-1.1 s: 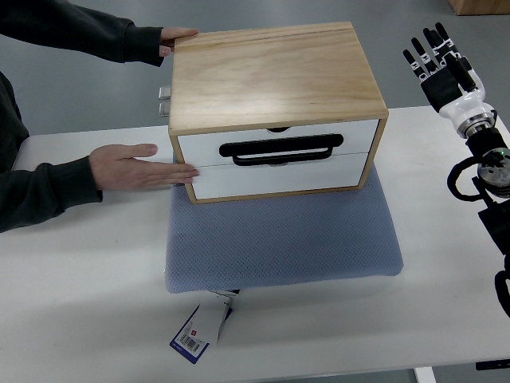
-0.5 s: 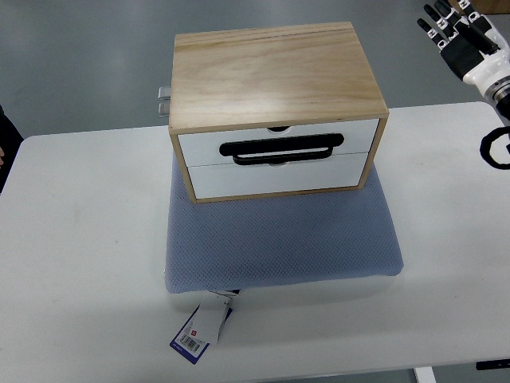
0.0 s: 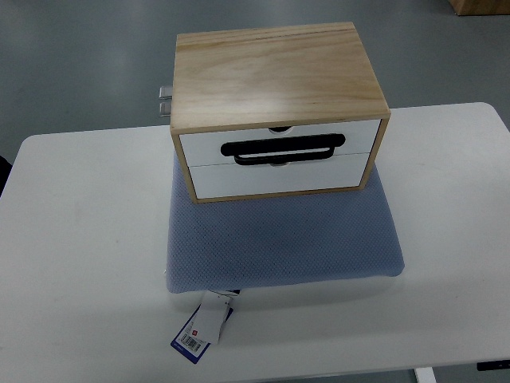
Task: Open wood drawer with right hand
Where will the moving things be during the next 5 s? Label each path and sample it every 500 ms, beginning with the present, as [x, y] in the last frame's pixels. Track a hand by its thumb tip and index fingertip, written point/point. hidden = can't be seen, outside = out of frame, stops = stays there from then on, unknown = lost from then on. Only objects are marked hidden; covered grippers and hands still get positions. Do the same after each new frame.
white-fronted wooden drawer with black handle: [279, 139] [279, 139] [279, 139] [279, 139] [279, 139] [281, 149] [285, 163] [287, 168] stops
black and white robot hand: outside [299, 81]/[267, 29] [249, 148]/[217, 86] [268, 171]/[241, 115] [288, 193]/[265, 144] [306, 217]/[272, 170] [322, 243]/[273, 196] [314, 208]/[257, 157] [291, 134]/[229, 74] outside [486, 10]/[475, 0]

